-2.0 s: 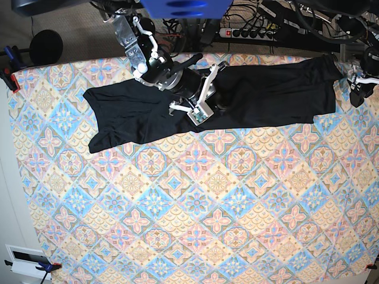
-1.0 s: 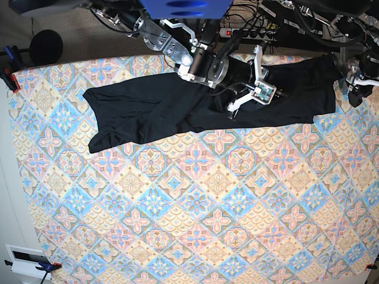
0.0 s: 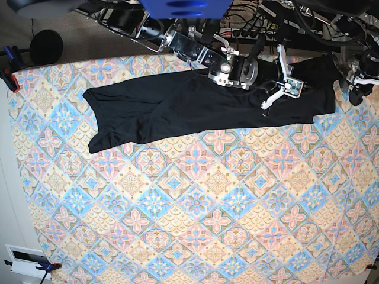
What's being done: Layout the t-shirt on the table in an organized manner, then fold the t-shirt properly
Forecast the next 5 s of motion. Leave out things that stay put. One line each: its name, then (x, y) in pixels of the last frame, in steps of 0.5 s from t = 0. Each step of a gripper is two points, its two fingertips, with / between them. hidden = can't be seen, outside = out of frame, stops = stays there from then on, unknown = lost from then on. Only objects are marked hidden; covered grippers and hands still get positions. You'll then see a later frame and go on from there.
black t-shirt: (208, 102) (208, 102) (208, 102) (208, 102) (208, 102) (208, 102) (208, 102) (208, 102) (205, 103) (194, 104) (168, 108)
robot's left gripper: (362, 95)/(352, 103) (362, 98)/(353, 106) (356, 96)/(347, 104) (355, 88)/(346, 96) (352, 77)/(341, 84) (326, 87)/(315, 92) (312, 94)/(300, 97) (304, 91)/(291, 92) (295, 89)/(294, 89) (257, 124)/(255, 123) (191, 124)/(189, 122)
robot's right gripper: (306, 86)/(306, 86) (307, 94)/(306, 94) (302, 72)/(295, 95) (251, 175)/(225, 191) (214, 156)/(189, 167) (213, 147)/(188, 159) (212, 147)/(188, 159) (212, 147)/(188, 159) (176, 154)/(151, 160) (122, 146)/(99, 145) (113, 143)/(90, 140)

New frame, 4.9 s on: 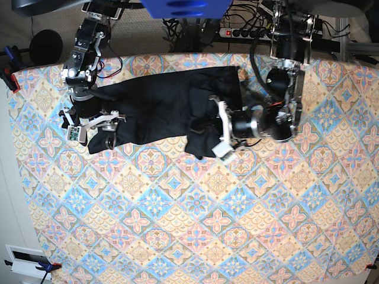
robot's left gripper: (196, 127)/(195, 125) (181, 115)/(179, 113) (176, 111)/(169, 100) (197, 124)/(187, 111) (229, 123)/(220, 114) (228, 111)/(226, 110) (240, 111)/(239, 111) (249, 115)/(235, 106) (257, 121)/(241, 113) (279, 121)/(269, 119) (278, 122)/(270, 120)
robot's right gripper: (112, 143)/(90, 140) (112, 143)/(90, 140) (113, 143)/(90, 140) (114, 141)/(92, 138) (133, 141)/(110, 141) (187, 113)/(164, 123) (237, 109)/(217, 129) (243, 106)/(225, 128) (232, 94)/(222, 110) (223, 95)/(215, 108) (234, 106)/(223, 125)

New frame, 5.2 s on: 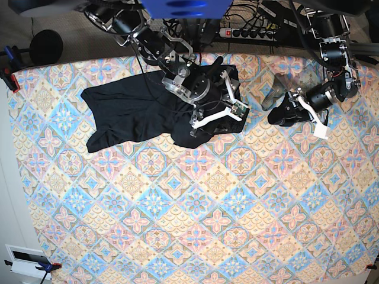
black t-shirt: (164, 107) (164, 107) (163, 107) (163, 108) (162, 109) (161, 110) (161, 110) (161, 110) (160, 110) (157, 110) (155, 109)
robot's right gripper: (232, 105)/(220, 125) (228, 102)/(217, 121) (222, 109)/(219, 115) (219, 123)/(213, 130) (211, 127)/(206, 133) (213, 117)/(203, 129) (209, 114)/(202, 123) (206, 117)/(204, 120) (185, 136)/(183, 138) (160, 135)/(157, 137) (152, 112)/(149, 114)

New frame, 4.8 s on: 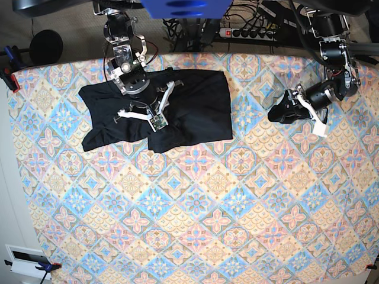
robot's left gripper: (279, 119)/(270, 117) (279, 116)/(270, 113) (279, 116)/(269, 114) (279, 116)/(269, 114) (279, 116)/(269, 114) (279, 116)/(269, 113) (280, 114)/(270, 111) (280, 114)/(270, 111) (280, 114)/(270, 111) (278, 113)/(268, 110) (278, 112)/(267, 109)
robot's right gripper: (162, 118)/(159, 119) (143, 99)/(140, 100) (142, 107)/(139, 109) (148, 95)/(137, 99) (149, 109)/(133, 114) (165, 124)/(165, 124) (155, 124)/(155, 124) (155, 117)/(155, 117) (128, 111)/(128, 111) (85, 117)/(85, 117) (81, 130)/(72, 125)

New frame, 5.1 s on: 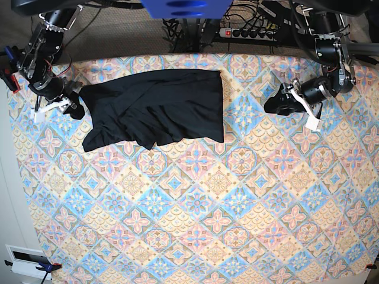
black t-shirt: (153, 108) (153, 108) (154, 108) (156, 108) (159, 108) (166, 107) (189, 105) (197, 106) stops
robot's left gripper: (277, 111)/(266, 109) (276, 109)/(266, 106) (276, 108)/(266, 106) (276, 108)/(266, 106) (276, 108)/(266, 106) (274, 105)/(264, 103) stops
robot's right gripper: (83, 116)/(76, 110) (89, 114)/(82, 109) (105, 114)/(98, 110) (115, 110)/(109, 109) (115, 111)/(114, 111) (127, 112)/(126, 113) (180, 83)/(179, 84) (195, 94)/(193, 95) (205, 117)/(204, 118) (211, 106)/(209, 107) (227, 105)/(215, 113)

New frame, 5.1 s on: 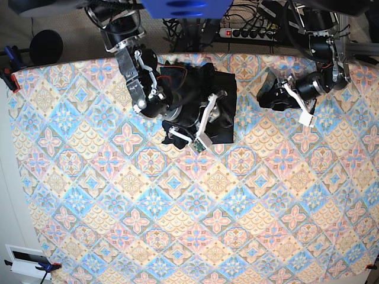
robot's left gripper: (272, 105)/(261, 102) (272, 105)/(261, 103) (272, 105)/(261, 102) (272, 105)/(261, 102) (272, 105)/(261, 102) (273, 104)/(262, 102) (273, 105)/(262, 102) (273, 105)/(262, 102) (273, 105)/(262, 102) (272, 100)/(272, 100) (249, 104)/(249, 104)
robot's right gripper: (228, 116)/(217, 124) (225, 126)/(215, 133) (170, 147)/(170, 147) (196, 123)/(196, 123) (229, 103)/(229, 103) (192, 136)/(192, 136) (192, 128)/(192, 128) (230, 112)/(230, 113) (244, 115)/(244, 115) (161, 141)/(161, 141) (121, 116)/(121, 116)

